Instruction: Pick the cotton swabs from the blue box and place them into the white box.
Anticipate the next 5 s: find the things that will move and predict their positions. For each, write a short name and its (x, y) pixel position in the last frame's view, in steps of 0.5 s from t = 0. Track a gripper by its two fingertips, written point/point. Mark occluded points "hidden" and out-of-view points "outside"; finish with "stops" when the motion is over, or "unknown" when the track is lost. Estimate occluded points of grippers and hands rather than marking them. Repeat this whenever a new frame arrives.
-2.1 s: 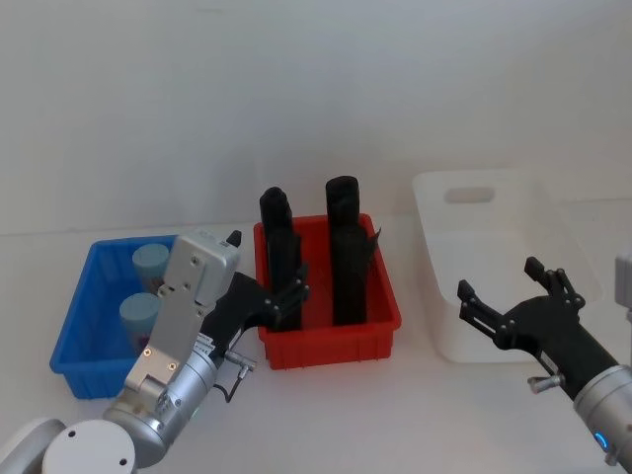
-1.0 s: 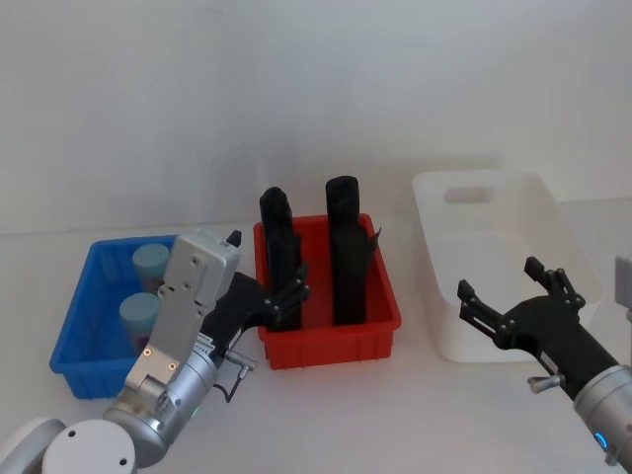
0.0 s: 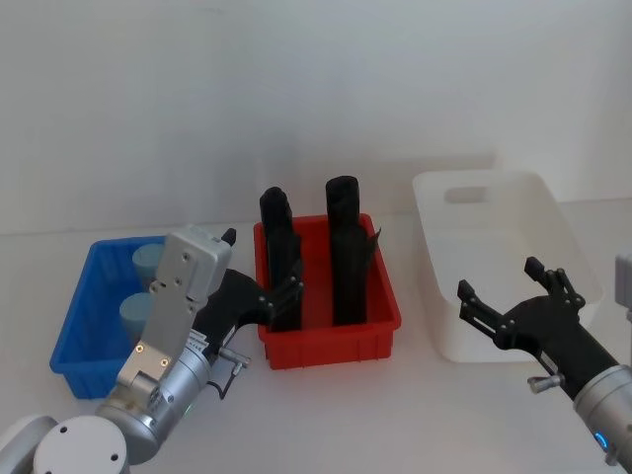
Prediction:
cotton swab jar with light blue lid: (144, 324) hidden hidden hidden (144, 324) (144, 324) (143, 323) (143, 317) (153, 289) (186, 246) (241, 238)
robot's left gripper: (231, 238)/(295, 267) (205, 238)/(267, 263) (168, 253)/(228, 272) (131, 270)/(189, 285) (110, 283)/(167, 296) (105, 292)/(159, 303) (107, 296)/(159, 304) (121, 298)/(155, 303) (129, 260)/(164, 268) (164, 210)/(200, 225) (223, 201)/(258, 221)

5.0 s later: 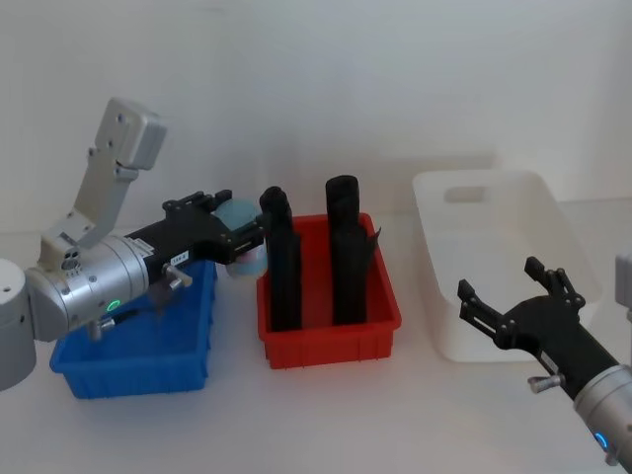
cotton swab jar with light blue lid: (241, 238) (285, 246) (293, 248) (302, 249) (304, 250) (304, 250) (304, 250) (300, 259) (302, 259) (323, 251) (402, 228)
robot's left gripper: (223, 201)/(258, 221) (273, 204)/(305, 227) (288, 206)/(321, 229) (293, 207)/(325, 230) (294, 207)/(327, 230) (295, 207)/(327, 231) (295, 207)/(327, 231) (289, 203)/(332, 235) stops
robot's right gripper: (462, 286)/(527, 263) (462, 286)/(527, 263) (451, 290)/(514, 264) (399, 299)/(456, 260) (333, 293)/(383, 242) (300, 289)/(344, 236) (281, 283)/(315, 240) (273, 278)/(300, 242) (276, 278)/(304, 242) (302, 269)/(331, 236) (369, 242)/(402, 215)

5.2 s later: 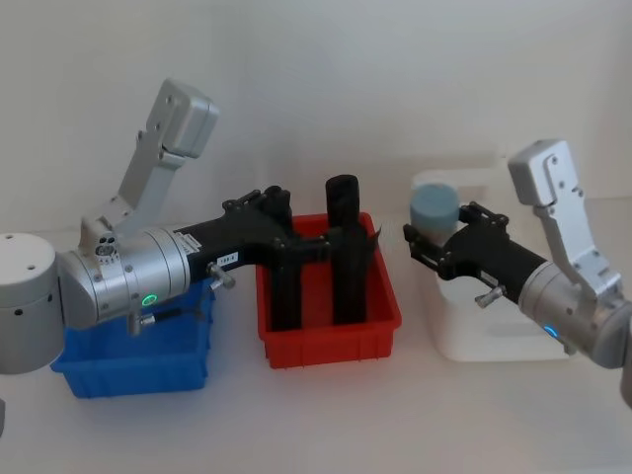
cotton swab jar with light blue lid: (433, 218) (500, 214) (496, 234) (473, 261) (460, 276) stops
robot's left gripper: (286, 202)/(334, 237) (286, 202)/(334, 237) (286, 202)/(334, 237) (286, 202)/(334, 237) (286, 202)/(334, 237) (286, 202)/(334, 237) (285, 202)/(334, 238) (274, 211)/(327, 247) (259, 222)/(316, 257) (243, 235)/(305, 266) (237, 240)/(301, 270)
robot's right gripper: (402, 232)/(436, 207) (477, 220)/(515, 204) (479, 230)/(526, 213) (466, 229)/(517, 209) (468, 215)/(520, 196) (468, 211)/(522, 192) (469, 211)/(523, 191) (469, 226)/(525, 206) (468, 247)/(526, 226) (465, 267)/(526, 245) (463, 285)/(527, 262)

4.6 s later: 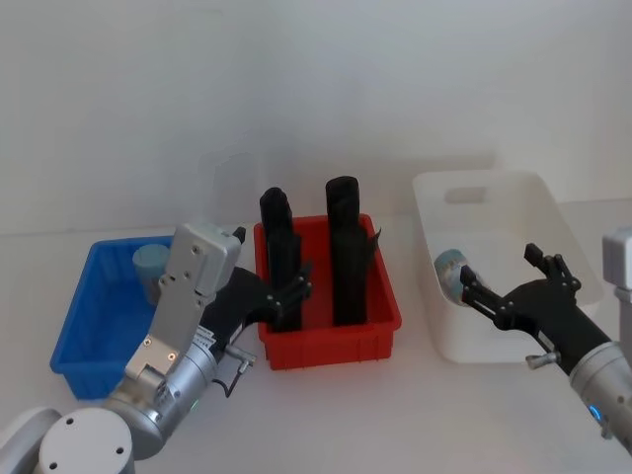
black garbage bag roll: (351, 275) (351, 275) (351, 275) (351, 275) (351, 275) (351, 275) (351, 275) (350, 272) (350, 252) (373, 211) (412, 220)
robot's right gripper: (465, 272)/(526, 249) (463, 286)/(527, 263) (461, 287)/(525, 264) (440, 288)/(499, 262) (403, 278)/(456, 250) (363, 271)/(410, 240) (337, 267)/(379, 236) (331, 255)/(355, 237) (333, 233)/(355, 217) (352, 192)/(377, 175) (413, 164)/(442, 149)

